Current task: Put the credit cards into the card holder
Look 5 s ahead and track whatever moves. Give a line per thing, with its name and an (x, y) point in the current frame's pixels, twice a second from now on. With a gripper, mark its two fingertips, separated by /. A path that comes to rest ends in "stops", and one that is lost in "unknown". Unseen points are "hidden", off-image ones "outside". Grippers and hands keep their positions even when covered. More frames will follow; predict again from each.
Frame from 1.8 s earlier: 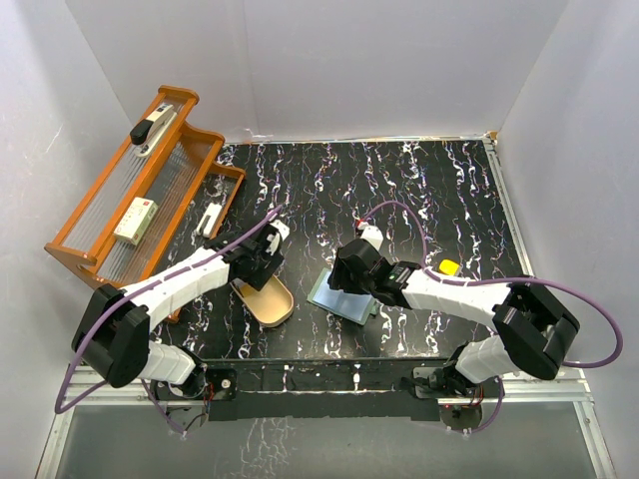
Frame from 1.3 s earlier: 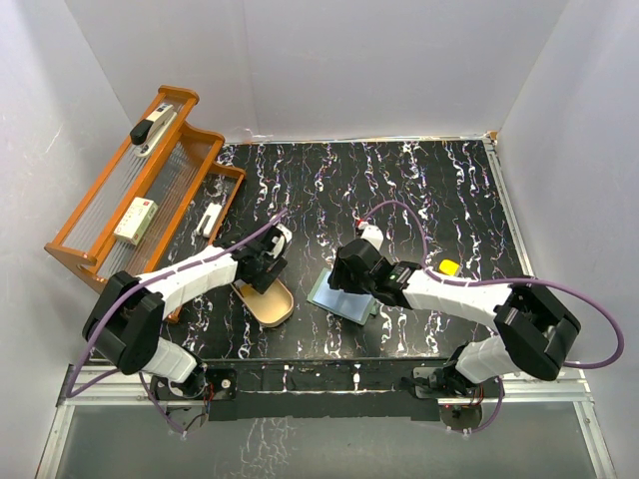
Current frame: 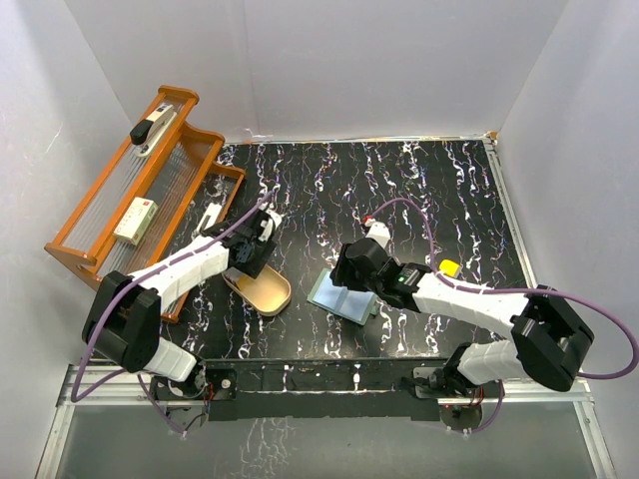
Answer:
orange credit card: (247, 276) (245, 273) (245, 269) (268, 269) (291, 269) (316, 271) (332, 282) (333, 285) (334, 289) stops
robot's left gripper: (233, 258)/(251, 269) (231, 255)/(246, 263) (239, 258)/(245, 260) (250, 258)/(251, 259) (279, 253)/(281, 253) (317, 265)/(318, 265) (331, 275)/(333, 274) (331, 279)/(332, 279) (332, 284)/(333, 284) (330, 289)/(334, 288) (335, 287)/(336, 286)
robot's right gripper: (333, 274)/(349, 277) (333, 274)/(349, 276) (332, 274)/(349, 276) (332, 276)/(349, 278) (342, 279)/(355, 280) (365, 295)/(375, 295) (368, 285)/(375, 285) stops

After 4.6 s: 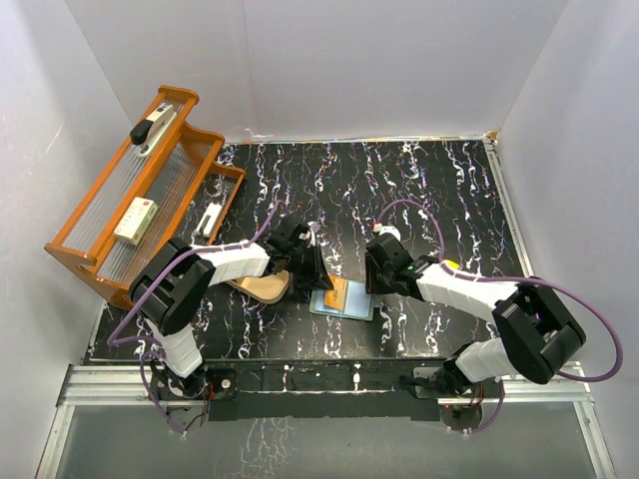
robot's left gripper: (331, 288)/(334, 288) (336, 286)/(337, 286) (338, 286)/(339, 286) (338, 290)/(339, 289) (338, 291)/(340, 291) (340, 290)/(342, 290) (339, 292)/(341, 291) (342, 293)/(343, 293) (340, 295)/(347, 292) stops

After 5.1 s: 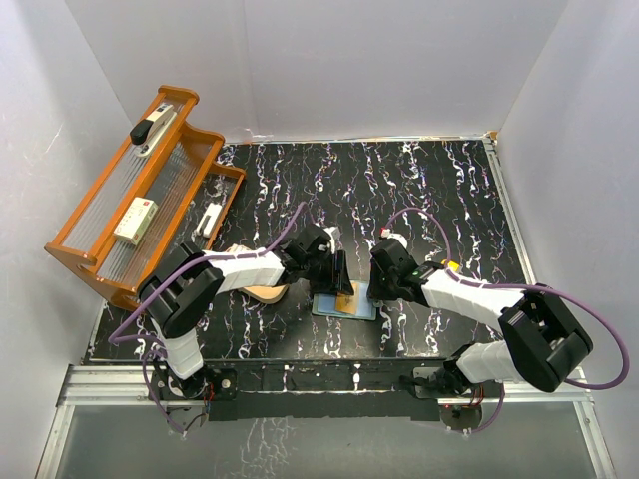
orange credit card: (346, 297) (346, 298) (347, 299) (349, 301) (352, 303) (354, 304) (357, 305) (359, 306) stops
robot's left gripper: (340, 294)/(353, 293) (332, 287)/(350, 286) (336, 293)/(355, 291) (346, 298)/(363, 294) (340, 299)/(360, 296) (342, 299)/(362, 295) (350, 307)/(369, 302) (343, 299)/(366, 298) (289, 260)/(314, 267) (239, 251)/(264, 259) (228, 257)/(253, 267)
robot's right gripper: (369, 293)/(374, 293) (371, 292)/(383, 293) (371, 294)/(381, 294) (367, 292)/(376, 293) (369, 298)/(380, 299) (369, 300)/(378, 301) (373, 301)/(379, 302) (377, 296)/(388, 297) (376, 289)/(389, 290) (374, 280)/(386, 281) (373, 277)/(386, 278)

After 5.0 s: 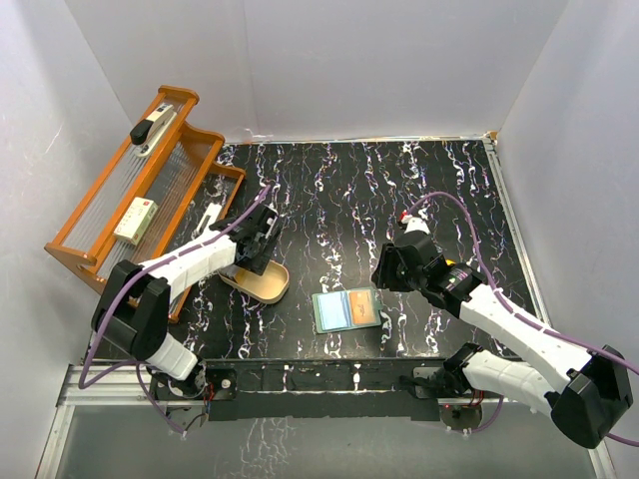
robot's left gripper: (227, 256)/(252, 267) (226, 256)/(251, 268) (222, 254)/(251, 267) (225, 256)/(244, 265) (223, 254)/(242, 263) (224, 254)/(238, 261) (228, 254)/(234, 257) (229, 253)/(234, 256) (214, 254)/(236, 263) stops

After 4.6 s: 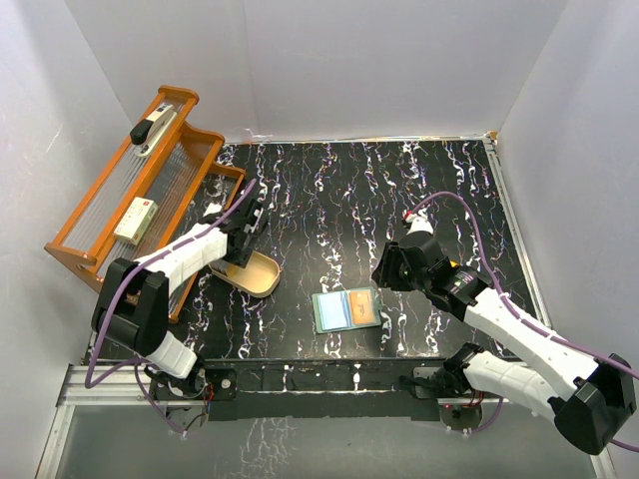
orange credit card: (236, 264) (235, 263) (233, 262) (235, 260) (249, 246) (286, 249) (302, 248) (306, 250) (308, 254) (310, 257) (310, 279)
orange credit card: hidden hidden hidden hidden hidden hidden hidden hidden hidden (323, 263) (338, 277)
robot's left gripper: (215, 254)/(233, 261) (216, 253)/(232, 259) (220, 255)/(230, 258) (228, 255)/(230, 256) (242, 245)/(245, 245) (283, 247)/(284, 247) (295, 248)/(296, 248) (302, 252)/(302, 252) (304, 258)/(304, 257) (304, 256)/(304, 256) (295, 268)/(296, 267)
robot's right gripper: (374, 275)/(386, 276) (373, 275)/(386, 276) (373, 275)/(386, 276) (373, 275)/(386, 276) (366, 276)/(379, 277) (341, 262)/(347, 263) (328, 254)/(334, 257) (322, 252)/(325, 254) (325, 257)/(325, 257) (332, 263)/(333, 264) (349, 279)/(351, 279)

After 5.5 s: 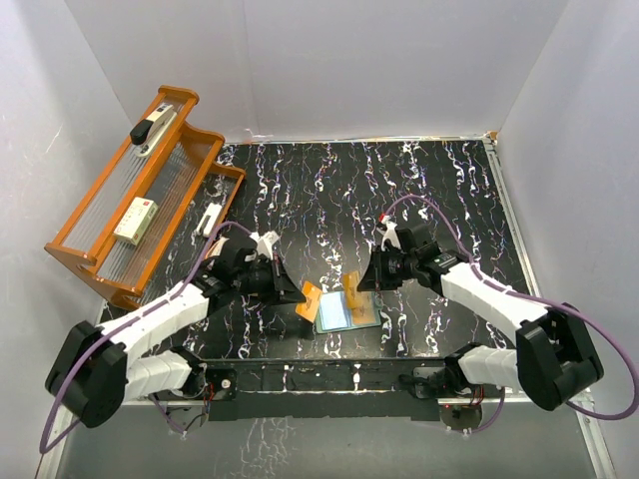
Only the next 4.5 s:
orange credit card: (309, 301) (310, 313) (308, 315) (305, 315) stops
orange credit card: (352, 290) (355, 302) (353, 305) (351, 306) (351, 305) (350, 305) (349, 308) (349, 309) (346, 310) (341, 310)
robot's left gripper: (305, 299)/(306, 298) (307, 312)/(308, 312) (304, 313)/(306, 313) (301, 314)/(302, 314) (300, 314)/(301, 313) (298, 315)/(300, 314) (297, 317)/(299, 316) stops
robot's right gripper: (357, 288)/(359, 288) (359, 299)/(360, 299) (357, 301)/(359, 301) (358, 303)/(360, 304) (357, 303)/(359, 303) (354, 299)/(355, 299) (356, 306)/(358, 307) (356, 307)/(357, 307) (351, 309)/(353, 310) (345, 308)/(349, 310)

